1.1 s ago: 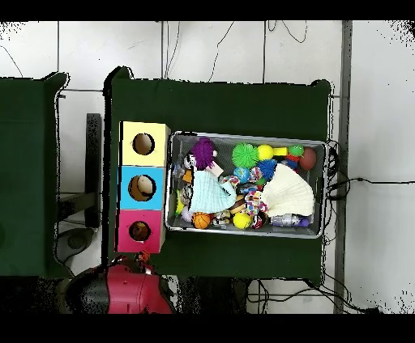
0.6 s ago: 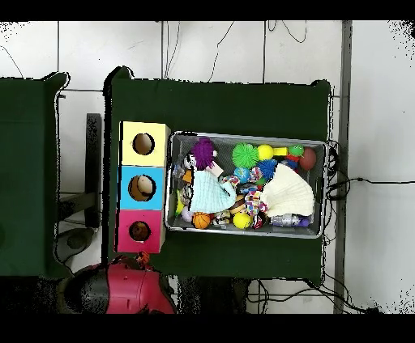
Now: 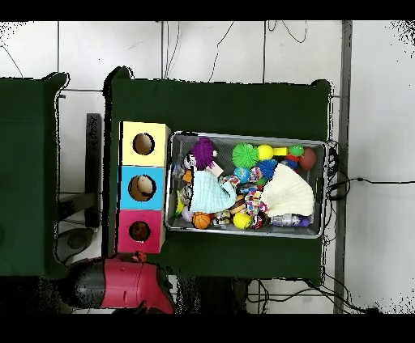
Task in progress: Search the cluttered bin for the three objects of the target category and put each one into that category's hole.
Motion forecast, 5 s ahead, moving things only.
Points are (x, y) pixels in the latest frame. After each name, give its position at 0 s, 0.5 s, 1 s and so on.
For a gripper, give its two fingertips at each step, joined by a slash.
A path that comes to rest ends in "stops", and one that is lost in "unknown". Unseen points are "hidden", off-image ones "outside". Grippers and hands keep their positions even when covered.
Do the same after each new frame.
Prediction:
small orange-red toy: (139, 258) (138, 243) (143, 233) (147, 232) (143, 234) (138, 235) stops
gripper: (142, 261)/(144, 262) (139, 247)/(141, 247) (147, 239)/(148, 239) (150, 236)/(152, 237) (147, 238)/(148, 238) (139, 240)/(140, 241) (139, 239)/(140, 240) (139, 239)/(140, 240) (133, 237)/(146, 241) stops

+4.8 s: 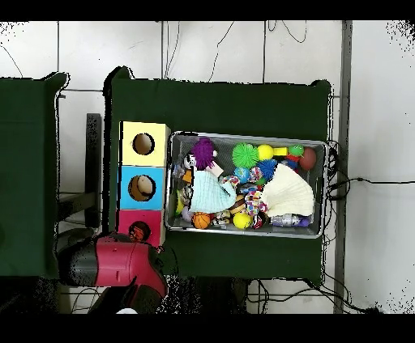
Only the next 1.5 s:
gripper: (134, 237)/(146, 241) (132, 232)/(145, 237) (131, 229)/(143, 233) (129, 230)/(142, 234)

